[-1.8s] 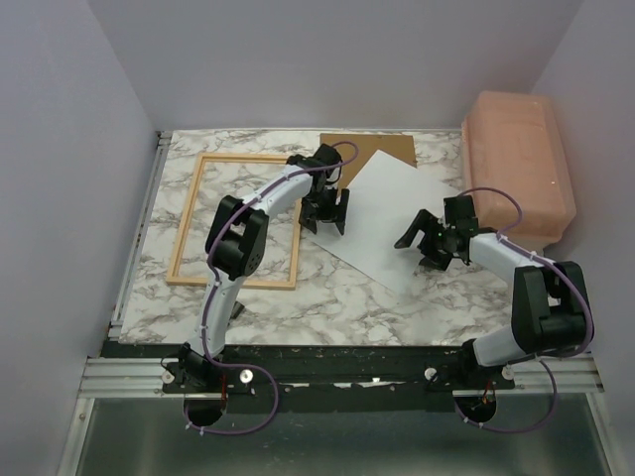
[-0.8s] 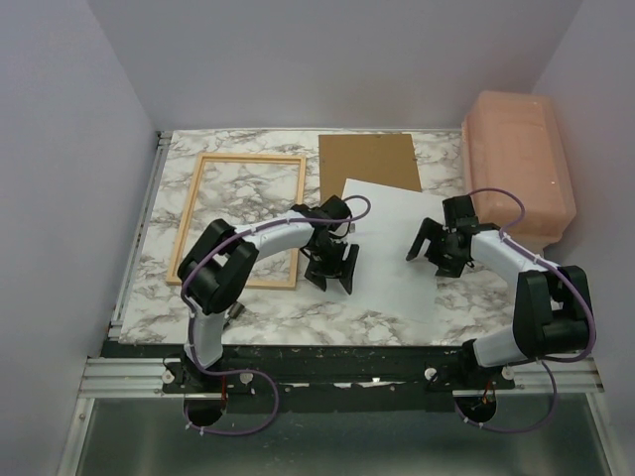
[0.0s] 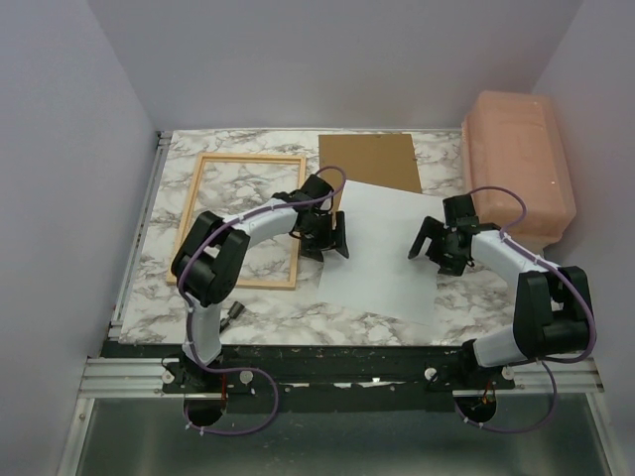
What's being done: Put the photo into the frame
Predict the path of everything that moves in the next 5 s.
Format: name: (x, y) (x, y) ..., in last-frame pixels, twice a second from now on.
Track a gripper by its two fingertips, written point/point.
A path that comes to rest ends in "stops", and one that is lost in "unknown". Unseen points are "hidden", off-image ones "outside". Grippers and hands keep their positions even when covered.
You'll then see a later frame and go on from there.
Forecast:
white photo sheet: (385, 250) (381, 246) (363, 245) (333, 250) (324, 252) (327, 251) (329, 249) (331, 252) (329, 252) (326, 248) (267, 211)
robot's left gripper: (324, 259)/(347, 255) (332, 260)/(354, 255) (323, 247)/(344, 240) (275, 259)/(301, 250) (251, 259)/(278, 249) (277, 250)/(297, 242) (281, 244)/(297, 237) (284, 247)/(298, 239) (287, 254)/(296, 249) (288, 248)/(288, 248) (250, 194)/(251, 193)
robot's right gripper: (412, 255)/(440, 270) (403, 254)/(429, 267) (380, 255)/(402, 266) (349, 258)/(371, 267) (352, 256)/(376, 265) (353, 256)/(377, 264) (353, 256)/(377, 264) (353, 256)/(377, 264) (353, 256)/(377, 264) (355, 256)/(381, 264) (349, 233)/(375, 240)

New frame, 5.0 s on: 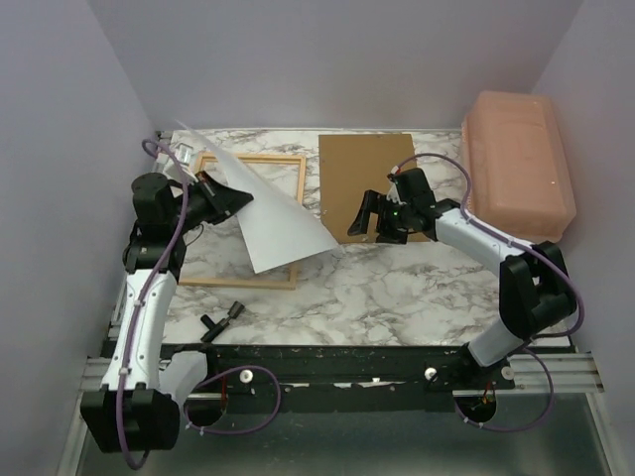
white photo sheet: (266, 210) (236, 193) (232, 195) (245, 207) (249, 215) (258, 223) (270, 219) (299, 208) (309, 223) (305, 236) (293, 230)
wooden picture frame: (241, 219) (241, 219) (241, 219) (248, 223) (269, 227) (289, 230) stops
brown backing board: (370, 187) (370, 187) (370, 187) (370, 187) (381, 189) (401, 193) stops
robot's left gripper: (251, 194)/(252, 194) (209, 163)/(210, 163) (211, 176)/(212, 176) (219, 186)/(219, 186) (229, 196)/(230, 196) (237, 198)/(238, 198) (244, 191)/(244, 191) (289, 180)/(290, 180) (296, 200)/(297, 201) (270, 234)/(271, 234) (256, 228)/(257, 228)
robot's right gripper: (349, 233)/(375, 241) (301, 234)/(325, 238) (284, 233)/(301, 235) (303, 234)/(303, 234) (329, 237)/(331, 237) (351, 244)/(353, 244) (345, 235)/(368, 237) (358, 235)/(387, 244) (365, 232)/(392, 244) stops

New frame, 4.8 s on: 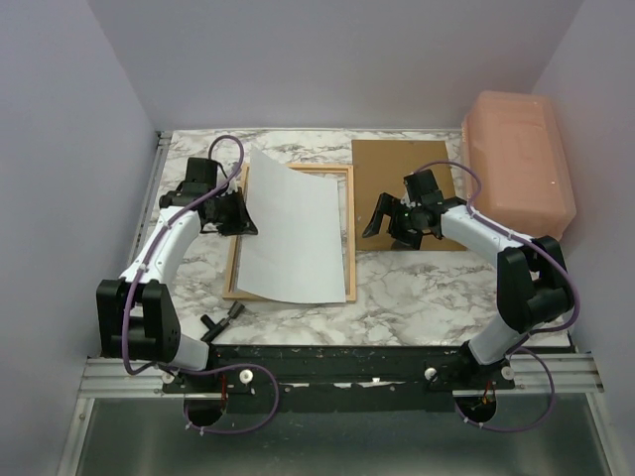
robot's left gripper: (256, 230)/(257, 230) (256, 225)/(257, 225) (257, 218)/(258, 217) (267, 220)/(268, 220) (262, 222)/(273, 221) (239, 218)/(268, 218) (224, 203)/(257, 203) (244, 219)/(274, 218) (262, 257)/(283, 258) (305, 285)/(310, 286) (330, 299)/(332, 299)
robot's right gripper: (365, 234)/(392, 246) (364, 235)/(391, 246) (363, 236)/(389, 248) (360, 238)/(386, 251) (358, 241)/(383, 253) (357, 242)/(381, 256) (349, 248)/(372, 260) (331, 272)/(354, 279) (335, 289)/(362, 293) (340, 291)/(361, 298) (354, 298)/(362, 303)

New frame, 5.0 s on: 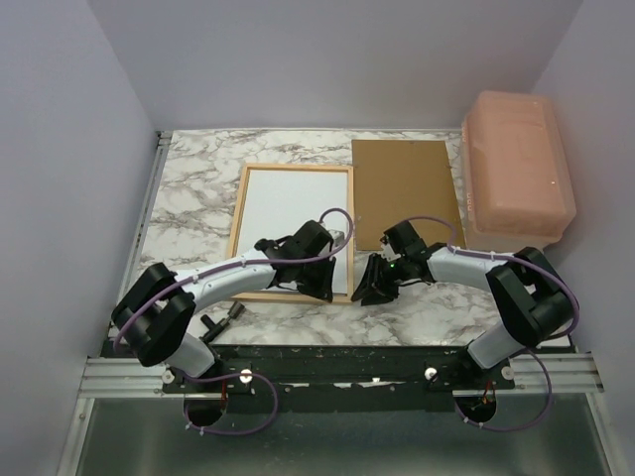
white photo sheet: (294, 230) (294, 231) (294, 231) (294, 231) (289, 229) (283, 226) (280, 224) stops
wooden picture frame: (293, 232) (293, 232) (293, 232) (293, 232) (288, 229) (283, 226) stops
robot's left gripper: (330, 299)/(332, 299) (336, 296)/(337, 297) (340, 292)/(340, 292) (339, 286)/(341, 287) (323, 242)/(336, 242) (301, 233)/(315, 231) (297, 242)/(317, 239) (325, 230)/(350, 225) (339, 228)/(367, 225) (328, 241)/(356, 238) (325, 242)/(353, 240)
robot's right gripper: (354, 298)/(362, 303) (353, 298)/(360, 302) (353, 298)/(359, 302) (353, 297)/(360, 301) (341, 276)/(354, 283) (332, 257)/(342, 261) (330, 248)/(343, 252) (371, 219)/(390, 228) (382, 220)/(405, 226) (375, 242)/(397, 242) (372, 260)/(393, 260)

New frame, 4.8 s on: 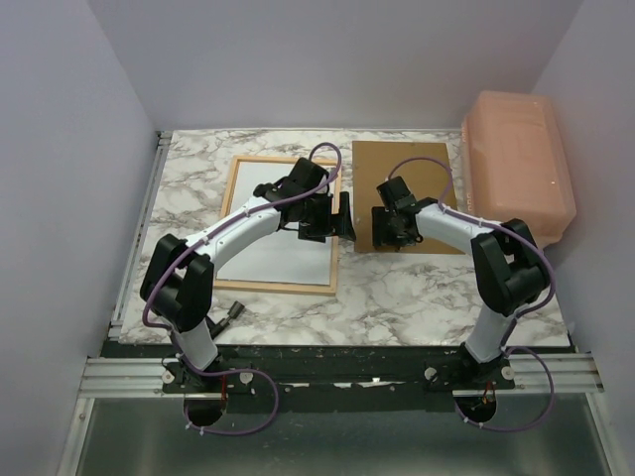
brown backing board: (405, 196) (405, 196) (405, 196) (405, 196) (405, 196) (405, 196) (406, 203) (408, 212) (405, 227) (404, 244) (404, 255)
robot's left gripper: (326, 240)/(354, 238) (324, 244)/(352, 242) (320, 241)/(349, 240) (316, 246)/(345, 245) (316, 248)/(344, 247) (316, 248)/(344, 247) (316, 248)/(344, 248) (315, 248)/(343, 248) (318, 246)/(345, 245) (325, 247)/(351, 245) (346, 263)/(371, 263)
robot's right gripper: (376, 249)/(397, 249) (369, 279)/(390, 278) (381, 250)/(399, 251) (391, 246)/(402, 247) (395, 247)/(403, 248) (399, 249)/(405, 249) (402, 250)/(403, 251) (409, 268)/(410, 268) (407, 290)/(408, 290) (390, 300)/(413, 306) (401, 265)/(428, 275)

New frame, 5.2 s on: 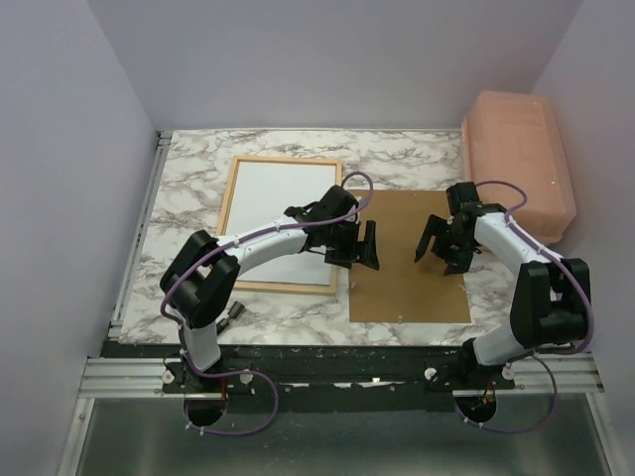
white photo sheet: (279, 223) (279, 223) (276, 222) (276, 222) (276, 222) (269, 220) (264, 218) stops
wooden picture frame: (279, 224) (279, 224) (276, 223) (276, 223) (276, 223) (269, 221) (264, 219) stops
brown backing board: (404, 255) (404, 255) (404, 255) (402, 254) (399, 253) (389, 252) (384, 251) (384, 251) (367, 248) (339, 241) (332, 245)
robot's left gripper: (352, 266)/(377, 266) (344, 265)/(373, 266) (336, 264)/(365, 264) (338, 264)/(367, 263) (340, 264)/(368, 261) (323, 264)/(351, 258) (324, 262)/(352, 257) (329, 262)/(356, 257) (330, 252)/(357, 247) (284, 250)/(314, 242) (270, 245)/(298, 236)
robot's right gripper: (416, 259)/(444, 272) (441, 255)/(469, 271) (440, 254)/(467, 269) (435, 247)/(460, 263) (430, 244)/(455, 259) (416, 250)/(442, 263) (416, 255)/(442, 269) (415, 255)/(441, 269) (412, 254)/(437, 268) (370, 247)/(394, 258) (365, 248)/(389, 260)

